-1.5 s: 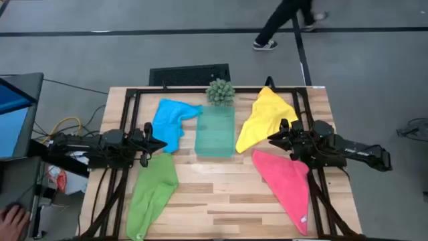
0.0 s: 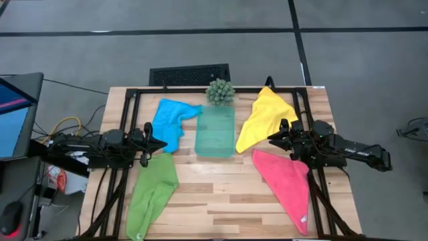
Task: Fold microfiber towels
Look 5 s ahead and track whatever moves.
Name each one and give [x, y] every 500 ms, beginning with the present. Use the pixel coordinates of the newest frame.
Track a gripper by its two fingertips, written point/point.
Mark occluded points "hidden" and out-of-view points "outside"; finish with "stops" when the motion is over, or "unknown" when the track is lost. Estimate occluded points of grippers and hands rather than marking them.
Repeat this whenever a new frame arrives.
robot's left gripper: [168, 145]/[168, 145] [167, 140]/[167, 140] [158, 126]/[157, 127] [163, 141]/[161, 141] [161, 184]/[161, 184] [148, 216]/[151, 218] [151, 215]/[155, 217] [165, 180]/[168, 181] [160, 177]/[163, 185] [160, 171]/[162, 180] [161, 176]/[162, 186]

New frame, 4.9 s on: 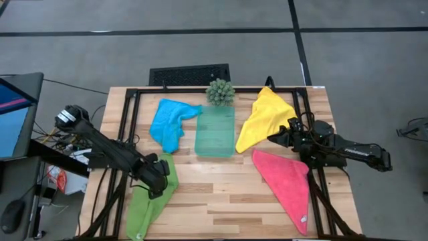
green microfiber towel: [152, 192] [152, 192] [152, 192] [152, 192] [161, 194] [173, 187] [177, 183] [178, 181] stops
robot's left gripper: [161, 176]/[163, 186] [160, 179]/[161, 189] [160, 183]/[161, 185] [162, 186]/[162, 186] [184, 179]/[184, 179] [198, 161]/[198, 161] [199, 154]/[199, 154] [200, 152]/[200, 152] stops
robot's right gripper: [268, 139]/[267, 137] [268, 139]/[267, 138] [268, 139]/[267, 138] [270, 138]/[268, 137] [269, 143]/[267, 140] [252, 161]/[251, 157] [232, 176]/[233, 172] [214, 194]/[217, 188] [208, 197]/[213, 191] [212, 198]/[217, 191] [210, 201]/[215, 193]

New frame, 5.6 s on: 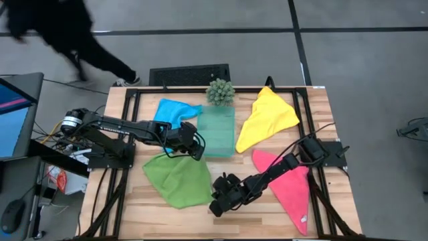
green microfiber towel: [181, 179] [185, 177] [198, 170] [204, 164] [205, 162] [199, 171] [198, 160] [199, 156] [201, 157] [202, 158] [209, 173]
robot's left gripper: [201, 148]/[201, 148] [204, 151]/[204, 151] [200, 145]/[200, 145] [187, 144]/[187, 144] [173, 152]/[173, 152] [163, 155]/[163, 155] [157, 135]/[157, 135] [154, 161]/[154, 161] [154, 150]/[154, 150] [161, 145]/[161, 145] [171, 186]/[171, 186]
robot's right gripper: [214, 196]/[214, 195] [221, 190]/[221, 190] [235, 172]/[235, 172] [238, 158]/[238, 158] [231, 156]/[231, 156] [230, 168]/[230, 168] [228, 141]/[228, 141] [230, 163]/[230, 163] [240, 150]/[240, 150] [244, 148]/[244, 148] [249, 192]/[249, 192]

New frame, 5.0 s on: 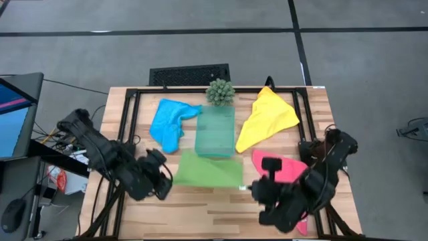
green microfiber towel: [209, 171] [215, 192] [218, 200] [219, 204] [218, 204] [218, 203] stops
robot's left gripper: [171, 184]/[171, 184] [172, 207]/[172, 207] [175, 216]/[175, 216] [177, 222]/[177, 222] [177, 223]/[177, 223] [182, 205]/[182, 205] [181, 200]/[181, 200] [183, 195]/[183, 195] [185, 191]/[185, 191] [184, 187]/[188, 192] [184, 191]/[188, 199]
robot's right gripper: [250, 189]/[250, 189] [249, 210]/[249, 210] [248, 230]/[248, 230] [256, 235]/[256, 235] [253, 234]/[253, 234] [256, 209]/[256, 209] [253, 196]/[253, 196] [252, 191]/[252, 191] [251, 191]/[251, 189] [249, 187]/[249, 184] [247, 188]/[248, 184]

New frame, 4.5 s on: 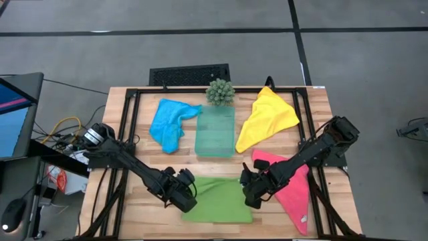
robot's left gripper: [184, 187]/[188, 192] [184, 191]/[188, 199] [192, 186]/[194, 190] [191, 180]/[192, 182] [189, 175]/[190, 178] [185, 210]/[184, 216] [188, 217]/[186, 227] [186, 218]/[185, 225] [188, 216]/[187, 223] [188, 214]/[187, 221] [183, 213]/[182, 219]
robot's right gripper: [249, 187]/[249, 184] [247, 188]/[248, 184] [243, 190]/[244, 186] [243, 184]/[244, 180] [243, 183]/[244, 180] [250, 219]/[249, 215] [250, 222]/[249, 215] stops

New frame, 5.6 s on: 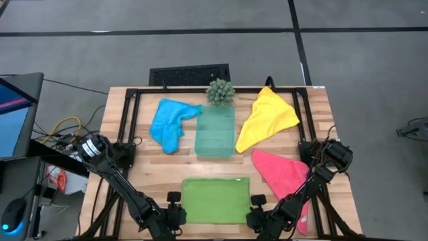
green microfiber towel: [215, 201] [215, 201] [215, 201] [215, 201] [215, 201] [215, 201] [215, 201] [216, 197] [215, 193] [215, 190] [214, 187]
robot's left gripper: [186, 215]/[186, 221] [186, 212]/[185, 217] [186, 212]/[185, 218] [188, 219]/[187, 225] [187, 220]/[187, 224] [186, 221]/[186, 224] [185, 221]/[185, 221] [185, 218]/[185, 218] [184, 204]/[184, 204] [186, 192]/[186, 192] [187, 186]/[187, 186]
robot's right gripper: [249, 224]/[248, 218] [249, 224]/[248, 217] [249, 224]/[248, 217] [248, 223]/[248, 216] [249, 223]/[248, 216] [249, 223]/[248, 216] [249, 219]/[249, 219] [251, 215]/[251, 215] [248, 196]/[248, 195] [247, 185]/[247, 185] [246, 179]/[246, 178]

